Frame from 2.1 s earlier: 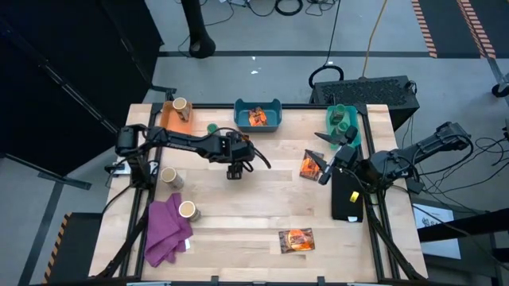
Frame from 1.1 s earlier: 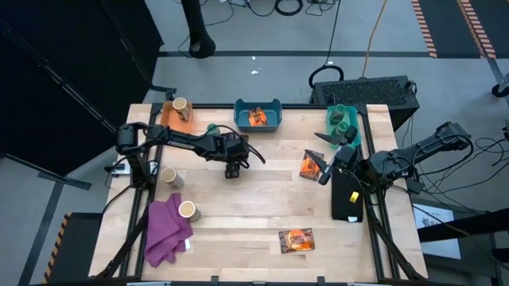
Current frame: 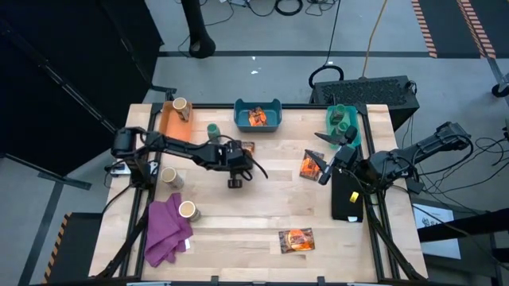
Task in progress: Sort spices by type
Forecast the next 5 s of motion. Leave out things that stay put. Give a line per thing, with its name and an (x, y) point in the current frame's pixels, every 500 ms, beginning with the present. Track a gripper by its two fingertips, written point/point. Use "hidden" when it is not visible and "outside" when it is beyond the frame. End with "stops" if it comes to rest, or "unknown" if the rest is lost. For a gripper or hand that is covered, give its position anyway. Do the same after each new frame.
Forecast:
orange spice packet: (244, 150) (256, 128) (251, 110) (251, 109) (251, 109) (251, 110) (251, 111) (251, 117) stops
robot's left gripper: (244, 165)/(244, 165) (255, 139)/(255, 140) (250, 121)/(250, 121) (252, 119)/(252, 119) (249, 119)/(249, 120) (249, 119)/(249, 120) (249, 118)/(249, 120) (247, 114)/(249, 121) (237, 144)/(239, 152) (203, 192)/(203, 201) (193, 196)/(193, 205)

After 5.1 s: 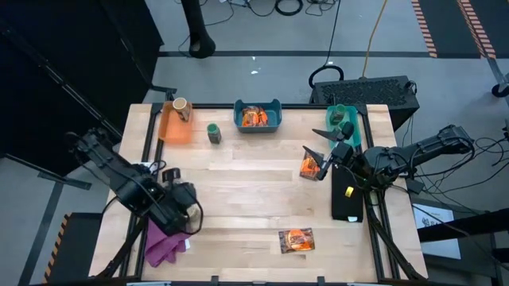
robot's left gripper: (190, 197)/(191, 204) (189, 207)/(189, 209) (184, 198)/(189, 212) (183, 198)/(188, 214) (183, 200)/(188, 215) (186, 197)/(191, 212) (185, 198)/(190, 214) stops

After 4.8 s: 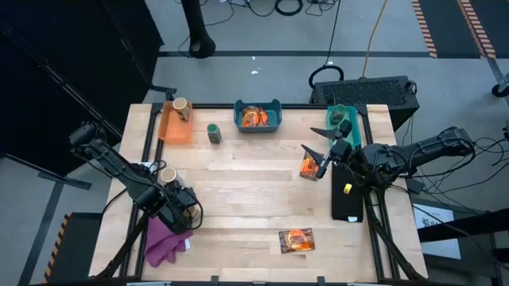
spice jar with cream lid: (189, 211) (192, 204) (200, 178) hidden (178, 112) (178, 113) (178, 115) (178, 116) (178, 118) stops
robot's left gripper: (188, 201)/(193, 218) (190, 204)/(194, 217) (188, 151)/(199, 161) (181, 113)/(192, 123) (168, 108)/(181, 113) (168, 116)/(180, 121) (172, 116)/(183, 120) (171, 119)/(183, 122) (170, 118)/(182, 122) (173, 119)/(185, 123) (172, 117)/(187, 121)

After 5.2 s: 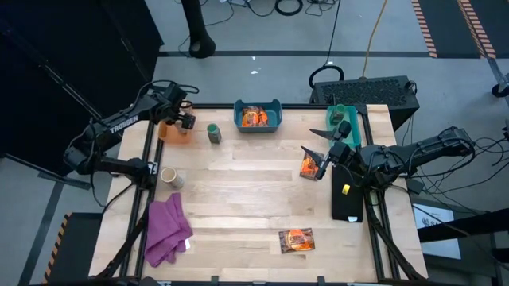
orange spice packet: (311, 165) (311, 165) (311, 165) (311, 165) hidden hidden hidden hidden hidden (258, 112) (259, 111)
robot's left gripper: (170, 117)/(186, 122) (184, 115)/(198, 122) (210, 130)/(222, 143) (220, 145)/(231, 162) (217, 136)/(228, 154) (214, 129)/(225, 147) stops
robot's right gripper: (302, 145)/(310, 131) (302, 145)/(310, 131) (302, 145)/(310, 130) (297, 150)/(304, 136) (299, 170)/(305, 158) (309, 175)/(315, 165) (308, 177)/(313, 168) (310, 173)/(310, 172) (281, 156)/(281, 155) (255, 125)/(256, 124) (254, 110)/(255, 110)

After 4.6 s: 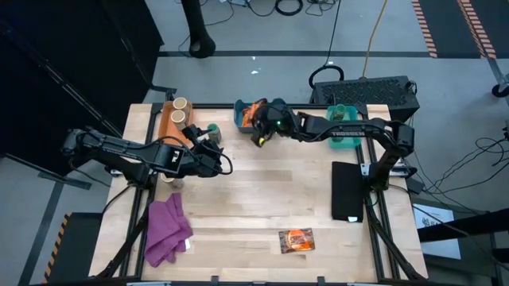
robot's right gripper: (253, 118)/(254, 118) (252, 110)/(253, 110) (256, 114)/(256, 113) (254, 114)/(258, 113) (252, 115)/(260, 112) (249, 118)/(261, 114) (256, 115)/(268, 108) (274, 131)/(284, 117) (301, 174)/(309, 159) (320, 192)/(328, 177) (317, 161)/(327, 146)

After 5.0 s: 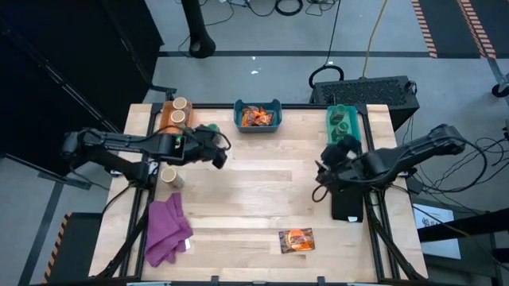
herb jar with green lid: (214, 133) hidden hidden (214, 133) (214, 133) (214, 133) (214, 133) (220, 138) (235, 155) (250, 172) (261, 174)
robot's left gripper: (211, 137)/(226, 148) (202, 128)/(217, 136) (206, 125)/(221, 134) (204, 126)/(219, 134) (206, 126)/(219, 134) (207, 126)/(220, 133) (209, 128)/(219, 134) (212, 132)/(220, 137) (237, 160)/(240, 169) (243, 163)/(244, 174) (257, 168)/(256, 181)
robot's right gripper: (317, 161)/(327, 146) (313, 149)/(324, 133) (312, 149)/(324, 134) (312, 149)/(324, 134) (312, 149)/(324, 134) (312, 149)/(324, 134) (312, 149)/(324, 134) (312, 149)/(324, 134) (312, 151)/(323, 135) (305, 160)/(314, 144) (276, 184)/(278, 166)

